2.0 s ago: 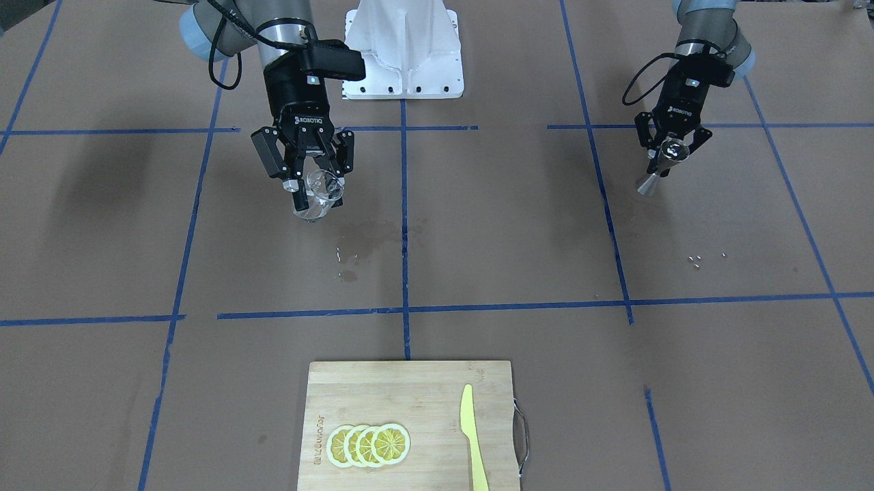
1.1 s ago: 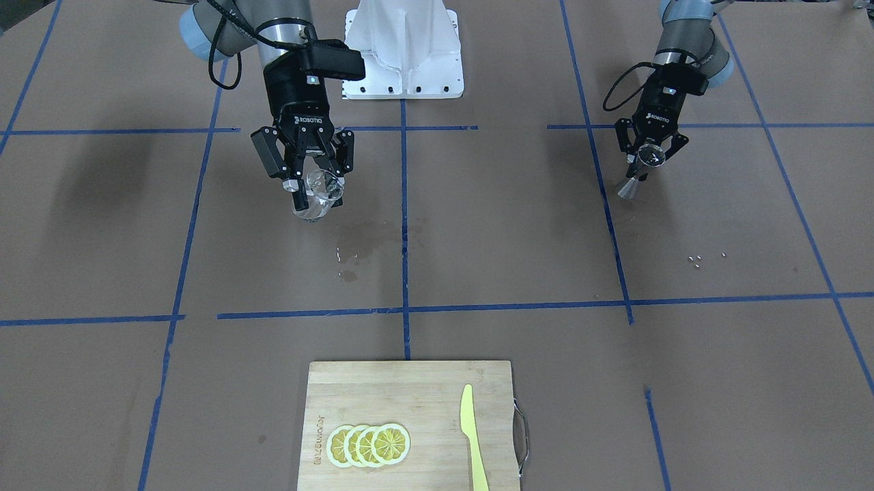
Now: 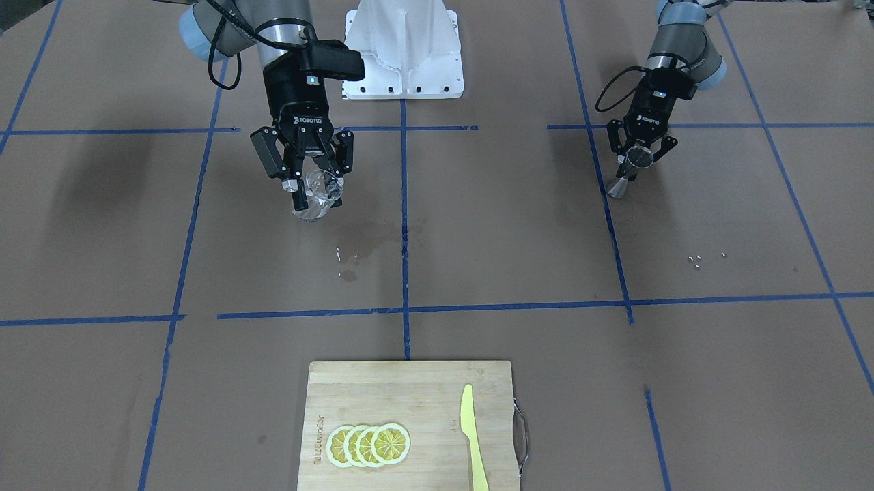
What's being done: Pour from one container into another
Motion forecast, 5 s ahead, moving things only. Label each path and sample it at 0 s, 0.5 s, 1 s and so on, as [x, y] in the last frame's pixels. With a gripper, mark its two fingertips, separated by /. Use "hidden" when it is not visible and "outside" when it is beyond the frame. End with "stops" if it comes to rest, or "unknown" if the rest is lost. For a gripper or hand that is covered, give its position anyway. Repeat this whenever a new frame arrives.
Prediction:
robot's left gripper: [629, 182]/[619, 178] [627, 181]/[617, 178] [625, 181]/[615, 178] [626, 182]/[616, 178] [627, 183]/[618, 180] [628, 183]/[616, 179] [639, 183]/[608, 172] [647, 179]/[604, 165] [655, 172]/[610, 158] [661, 162]/[614, 147] [687, 168]/[635, 148]

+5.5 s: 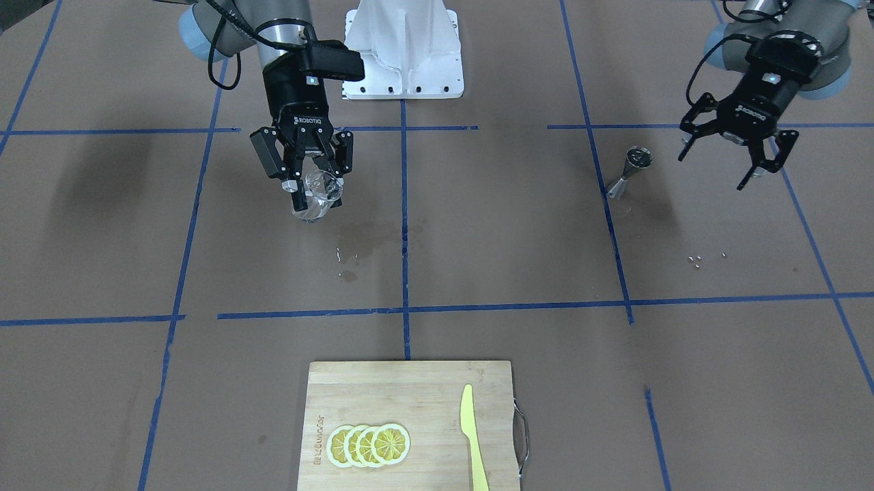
clear glass cup: [317, 195] [316, 196] [315, 196] [314, 196] [314, 196] [287, 194] [229, 189] [205, 192] [191, 196] [177, 200] [178, 203]
robot's left gripper: [761, 195]/[704, 167] outside/[808, 191] outside outside outside stops
robot's right gripper: [330, 214]/[299, 216] [328, 214]/[297, 217] [327, 215]/[297, 218] [328, 215]/[297, 218] [328, 215]/[297, 217] [313, 208]/[281, 211] [246, 205]/[210, 208] [195, 207]/[159, 212] [192, 206]/[159, 210] [187, 214]/[158, 219] [186, 218]/[158, 223]

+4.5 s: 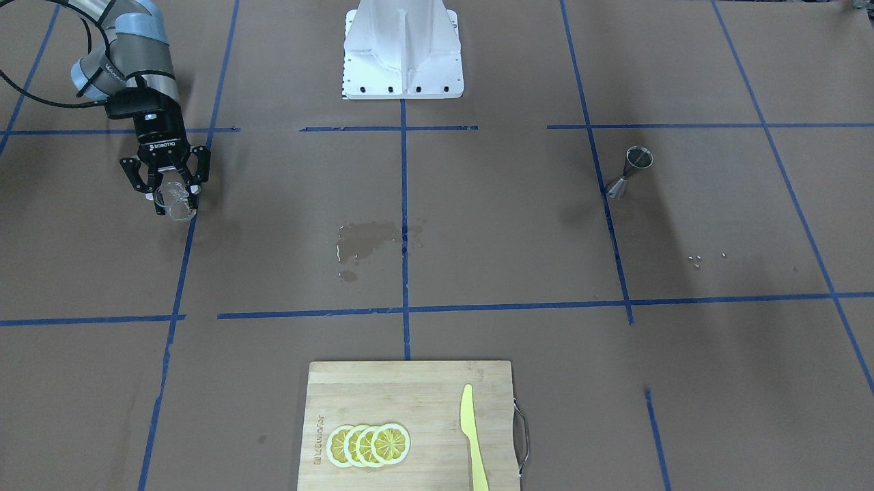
clear glass cup: [176, 200] [178, 203] [180, 205] [181, 207] [174, 206] [171, 205] [181, 205] [193, 210] stops
robot's right gripper: [187, 214]/[158, 219] [186, 219]/[158, 223] [187, 221]/[159, 225] [193, 220]/[164, 225] [203, 213]/[153, 221] [204, 212]/[153, 221] [217, 213]/[166, 222] [226, 215]/[175, 225] [209, 217]/[157, 225] [200, 218]/[145, 227] [187, 233]/[130, 244]

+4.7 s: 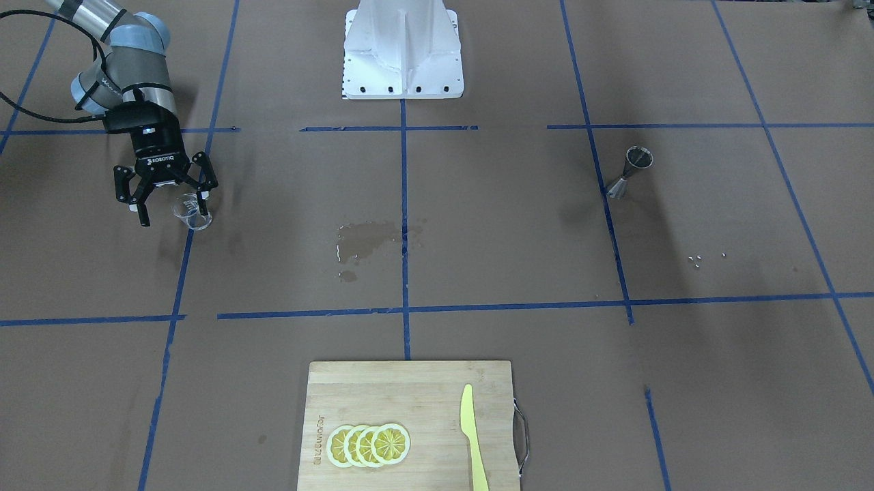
robot's right gripper: [197, 221]/[142, 231] [176, 243]/[118, 255] [128, 260]/[69, 273] [14, 245]/outside outside outside outside stops

